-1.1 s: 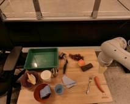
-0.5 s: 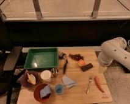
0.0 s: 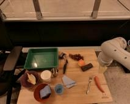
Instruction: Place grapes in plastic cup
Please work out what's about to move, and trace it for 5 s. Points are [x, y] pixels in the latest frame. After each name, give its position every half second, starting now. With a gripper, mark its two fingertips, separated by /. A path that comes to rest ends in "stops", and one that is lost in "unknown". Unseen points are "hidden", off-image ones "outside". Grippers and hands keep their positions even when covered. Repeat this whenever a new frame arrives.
robot's right gripper: [100, 74]/[97, 62] [100, 74]/[97, 62] [100, 74]/[97, 62] [100, 74]/[97, 62] [93, 68]/[89, 56] [81, 61]/[78, 51] [77, 60]/[74, 50] [77, 61]/[74, 50] [75, 64]/[73, 55] [74, 63]/[72, 55] [76, 60]/[75, 51]

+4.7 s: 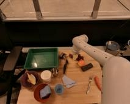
bunch of dark grapes: [76, 57] [76, 57] [76, 58] [75, 59] [73, 57] [67, 61] [64, 65] [65, 65] [62, 68] [56, 79] [52, 88]
orange-red peach: [81, 63] [82, 63] [82, 64] [80, 66] [79, 68] [80, 67] [79, 66] [79, 66] [79, 66] hidden hidden
robot's right gripper: [74, 61]/[72, 52] [77, 60]/[76, 52] [76, 63]/[75, 57] [75, 58]/[75, 58] [74, 53]/[74, 52] [68, 58]/[68, 57] [64, 62]/[64, 61] [64, 62]/[64, 61] [62, 64]/[61, 63] [56, 77]/[55, 76] [52, 85]/[51, 84]

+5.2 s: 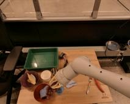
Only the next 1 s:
bunch of dark grapes: [51, 90] [55, 91] [57, 90]
robot's right gripper: [52, 87]/[51, 85] [56, 91]/[50, 82] [61, 93]/[51, 78]

